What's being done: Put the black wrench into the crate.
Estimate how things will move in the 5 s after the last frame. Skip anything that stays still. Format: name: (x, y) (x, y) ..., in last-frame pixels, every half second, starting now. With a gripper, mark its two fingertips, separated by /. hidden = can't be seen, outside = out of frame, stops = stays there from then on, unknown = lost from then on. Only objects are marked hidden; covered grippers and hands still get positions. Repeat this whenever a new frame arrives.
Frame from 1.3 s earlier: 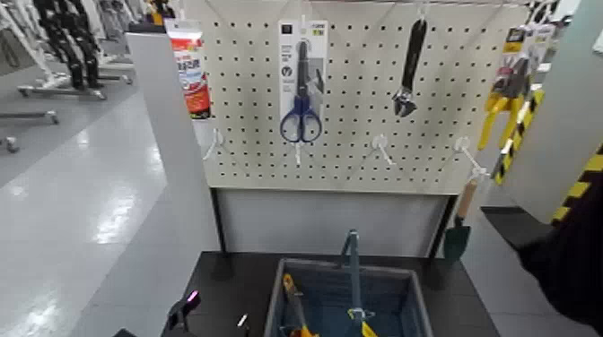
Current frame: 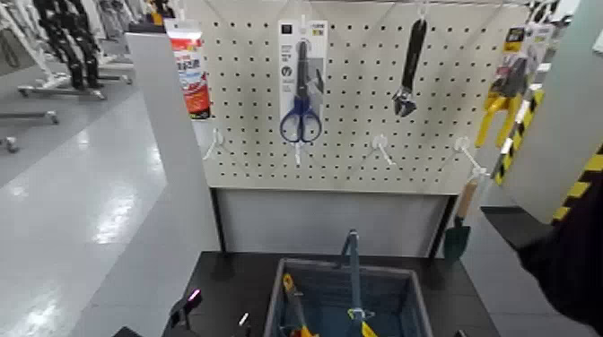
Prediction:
black adjustable wrench: (411, 68) (411, 68) (411, 68) (411, 68) (411, 68) (411, 68) (411, 68) (411, 68) (412, 68) (416, 62) (421, 50)
robot's left gripper: (201, 297)/(249, 321) (202, 297)/(250, 320) (203, 294)/(251, 317) (204, 290)/(251, 314) (206, 289)/(253, 312) (209, 287)/(255, 311) stops
robot's right gripper: outside (421, 326)/(481, 317) (429, 275)/(482, 264) (421, 226)/(470, 213) (412, 175)/(459, 158) (406, 132)/(450, 112) (402, 98)/(439, 78) (393, 84)/(418, 70) (397, 75)/(401, 72) (398, 72)/(400, 71) (404, 50)/(405, 49)

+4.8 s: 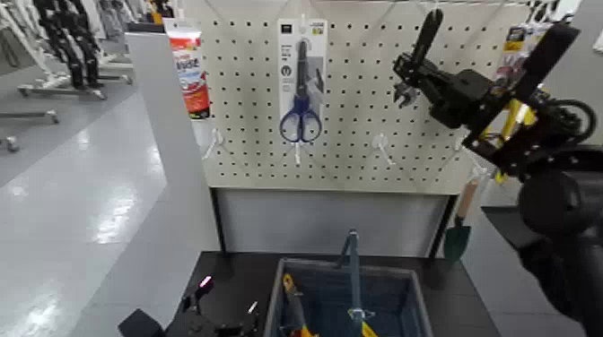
black adjustable wrench: (418, 59) (421, 56) (406, 133) (396, 205) (391, 240) (388, 261) (385, 283) hidden hidden hidden hidden
robot's right gripper: (401, 63)/(402, 62) (405, 47)/(406, 46) (388, 138)/(389, 137) (382, 207)/(384, 206) (378, 246)/(379, 245) (376, 270)/(377, 270) (374, 291)/(375, 290) (367, 294)/(388, 289) (367, 296)/(402, 286) (380, 274)/(419, 260) (410, 283)/(466, 274)

